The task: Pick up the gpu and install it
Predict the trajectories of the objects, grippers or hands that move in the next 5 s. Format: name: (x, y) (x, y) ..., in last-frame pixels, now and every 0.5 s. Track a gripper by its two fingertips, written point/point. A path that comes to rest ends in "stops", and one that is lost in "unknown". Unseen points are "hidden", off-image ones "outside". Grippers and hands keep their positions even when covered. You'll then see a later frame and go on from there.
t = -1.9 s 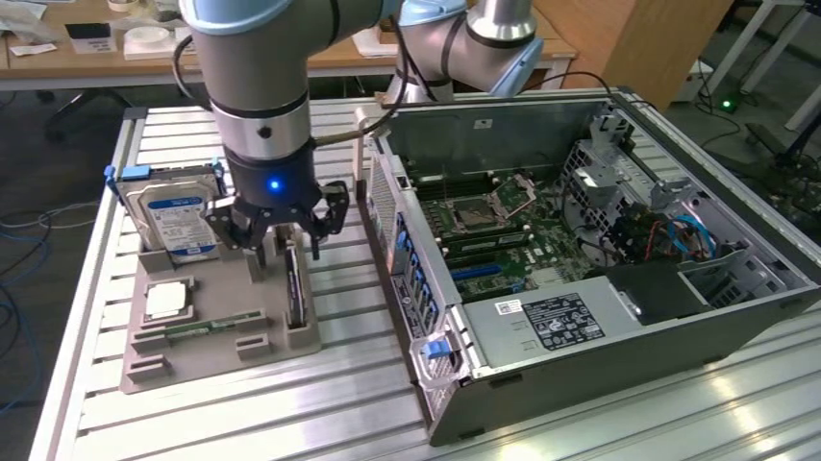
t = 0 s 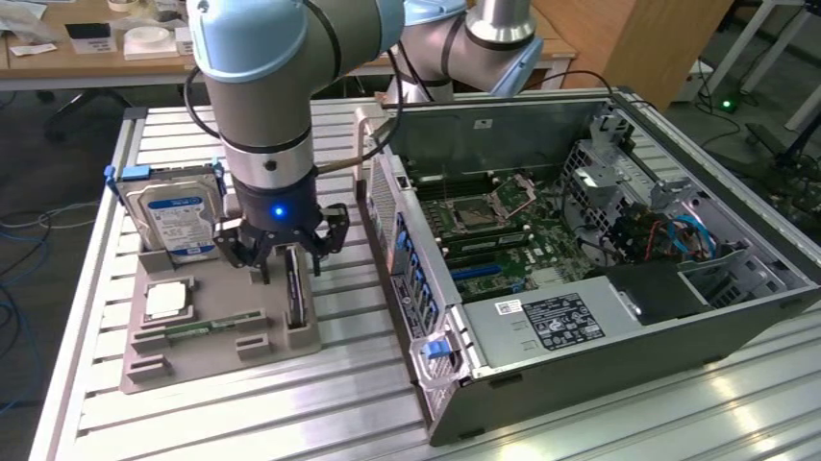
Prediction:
gripper: (313, 271)/(268, 278) (313, 272)/(268, 278) (314, 273)/(268, 280) (314, 277)/(269, 284) (313, 278)/(270, 285) (308, 280)/(276, 285) (305, 281)/(279, 285) stops

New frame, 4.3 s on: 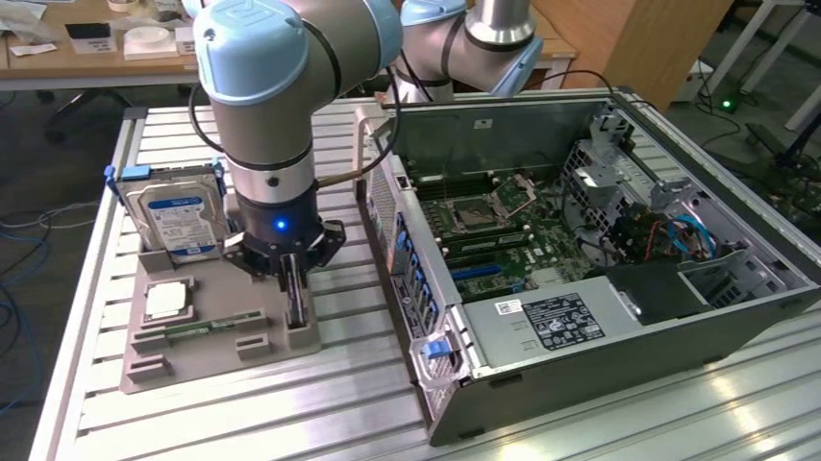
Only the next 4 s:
slim graphics card: (293, 277) (293, 277) (292, 275) (292, 272) (291, 268) (289, 257) (287, 244) (285, 229) (283, 213)
gripper: (302, 284)/(283, 287) (300, 284)/(285, 286) (300, 284)/(285, 286) (300, 284)/(285, 286) (299, 277)/(283, 279) (297, 266)/(282, 268) (296, 254)/(280, 256) (294, 241)/(277, 243) (293, 227)/(275, 229)

